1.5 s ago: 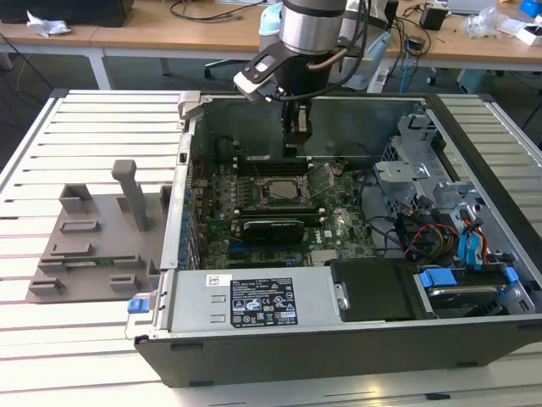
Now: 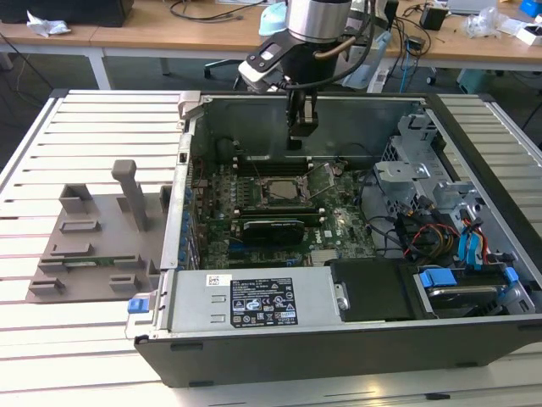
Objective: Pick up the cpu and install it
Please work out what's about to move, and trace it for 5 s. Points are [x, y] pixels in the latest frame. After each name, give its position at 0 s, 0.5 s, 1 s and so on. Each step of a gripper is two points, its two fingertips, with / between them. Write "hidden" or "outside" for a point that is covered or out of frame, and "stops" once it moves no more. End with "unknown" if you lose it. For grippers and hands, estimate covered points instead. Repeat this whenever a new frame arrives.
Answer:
gripper: [291, 150]/[291, 149] [303, 150]/[303, 149] [310, 150]/[310, 150] [323, 151]/[323, 150] [330, 151]/[330, 151] [336, 152]/[336, 151] [341, 156]/[341, 155] [346, 161]/[346, 161] [344, 169]/[344, 168] [341, 174]/[341, 173] [335, 175]/[335, 175]

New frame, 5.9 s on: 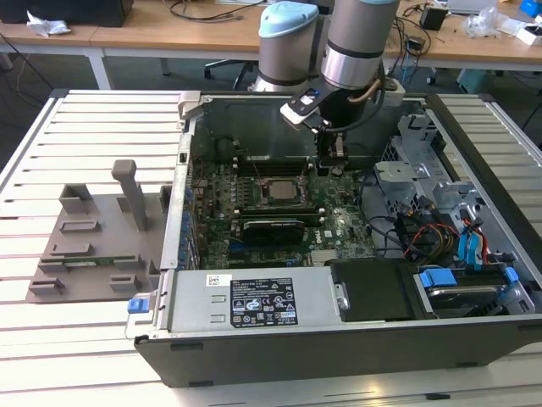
metal CPU socket retention bracket: [311, 176] [302, 176] [294, 178] [287, 182] [285, 187] stops
gripper: [320, 175]/[320, 175] [312, 175]/[312, 175] [302, 176]/[302, 176] [288, 182]/[288, 182] [275, 187]/[275, 187] [268, 190]/[268, 190] [271, 190]/[271, 190] [274, 188]/[274, 187] [277, 185]/[277, 184] [281, 184]/[281, 184] [283, 181]/[282, 181]

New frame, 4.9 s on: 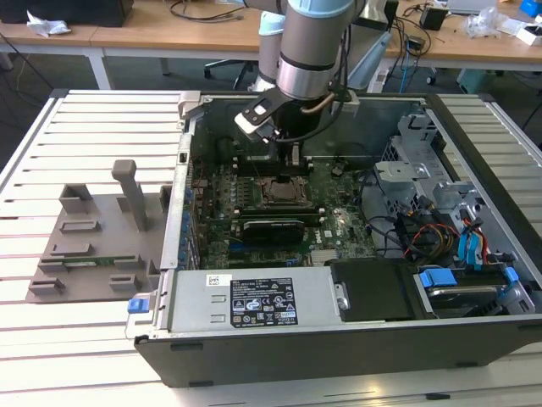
gripper: [282, 182]/[282, 182] [283, 177]/[283, 177] [284, 170]/[284, 170] [285, 163]/[285, 163] stops

